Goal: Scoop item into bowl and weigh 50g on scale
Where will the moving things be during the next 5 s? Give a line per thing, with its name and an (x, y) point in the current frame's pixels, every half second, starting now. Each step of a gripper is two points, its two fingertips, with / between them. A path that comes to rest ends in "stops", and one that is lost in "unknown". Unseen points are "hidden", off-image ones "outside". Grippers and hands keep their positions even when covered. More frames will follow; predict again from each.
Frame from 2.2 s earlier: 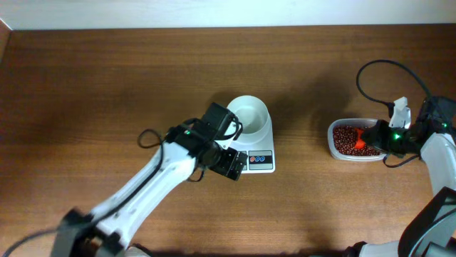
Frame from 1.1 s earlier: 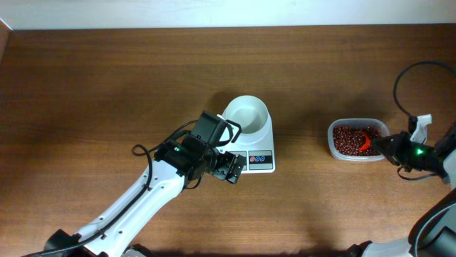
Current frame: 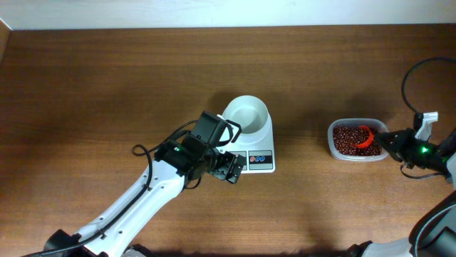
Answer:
red measuring scoop: (367, 136) (373, 136) (375, 133) (365, 125) (329, 109) (286, 104) (260, 103) (256, 99) (252, 101) (253, 97) (263, 95)
robot's right gripper: (376, 137)/(376, 137) (384, 136)/(384, 136) (387, 135)/(387, 135) (388, 127)/(388, 127) (348, 111)/(348, 111) (292, 98)/(292, 98) (266, 104)/(266, 104) (268, 97)/(268, 97) (260, 102)/(260, 102) (261, 100)/(261, 100) (263, 96)/(263, 95)

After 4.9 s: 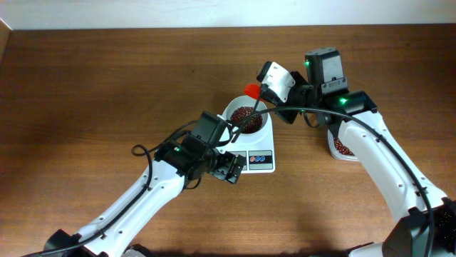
red measuring scoop: (254, 91) (295, 110) (336, 129) (368, 144) (361, 140) (359, 135) (370, 135) (373, 133) (373, 133) (378, 125) (360, 112)
robot's right gripper: (262, 95)/(262, 95) (312, 95)/(312, 95) (376, 137)/(376, 137) (368, 137)/(368, 137) (367, 134)/(367, 134) (368, 130)/(368, 131) (380, 135)/(380, 135) (384, 133)/(384, 133) (385, 133)/(385, 133) (392, 127)/(392, 127) (387, 112)/(387, 112)

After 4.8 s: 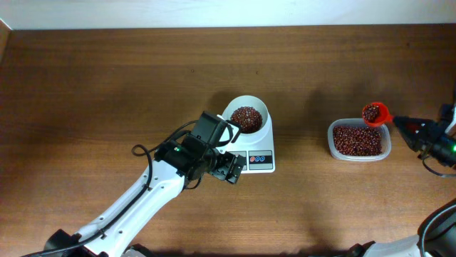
red measuring scoop: (378, 115) (332, 107) (301, 104) (275, 104) (259, 104) stops
robot's right gripper: (394, 119)/(394, 119) (354, 106)/(354, 106) (315, 101)/(315, 101) (290, 101)/(290, 101) (270, 100)/(270, 100) (265, 100)/(266, 100) (264, 101)/(264, 101) (263, 100)/(263, 99) (266, 97)/(266, 97) stops

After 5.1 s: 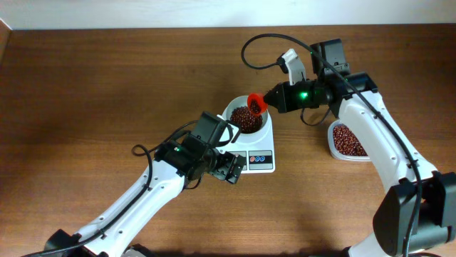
red measuring scoop: (259, 103) (260, 101) (259, 102) (258, 100) (257, 100) (258, 102) (256, 102) (254, 104) (258, 101) (255, 99) (255, 94)

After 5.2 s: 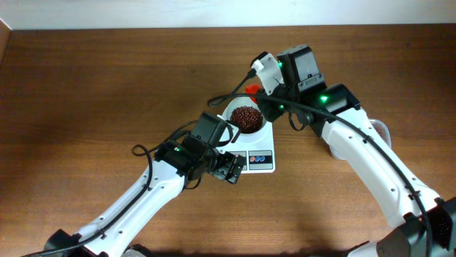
red measuring scoop: (254, 92) (253, 97) (251, 101) (251, 111) (247, 118) (252, 106) (253, 99) (254, 94) (255, 99) (253, 112) (250, 118)
robot's right gripper: (258, 94)/(258, 94) (270, 86)/(270, 86) (257, 98)/(257, 98) (254, 108)/(254, 108) (251, 114)/(251, 114) (264, 100)/(264, 100) (267, 90)/(267, 90) (269, 88)/(269, 88) (254, 100)/(254, 100) (261, 107)/(261, 107) (253, 106)/(253, 106)

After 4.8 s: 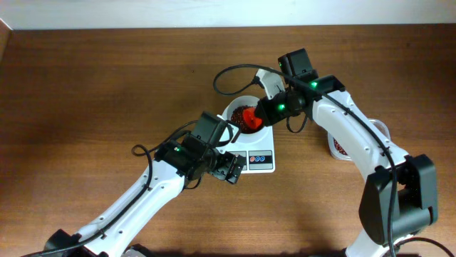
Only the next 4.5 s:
red measuring scoop: (252, 118) (248, 119) (243, 121) (247, 114) (259, 98) (255, 100) (251, 103) (281, 101) (341, 119) (370, 135)
robot's right gripper: (256, 113)/(256, 113) (258, 106)/(258, 106) (250, 116)/(250, 116) (251, 111)/(251, 111) (271, 90)/(271, 90) (268, 86)/(268, 86) (271, 90)/(271, 90) (267, 99)/(267, 99) (365, 115)/(366, 115) (379, 125)/(379, 125)

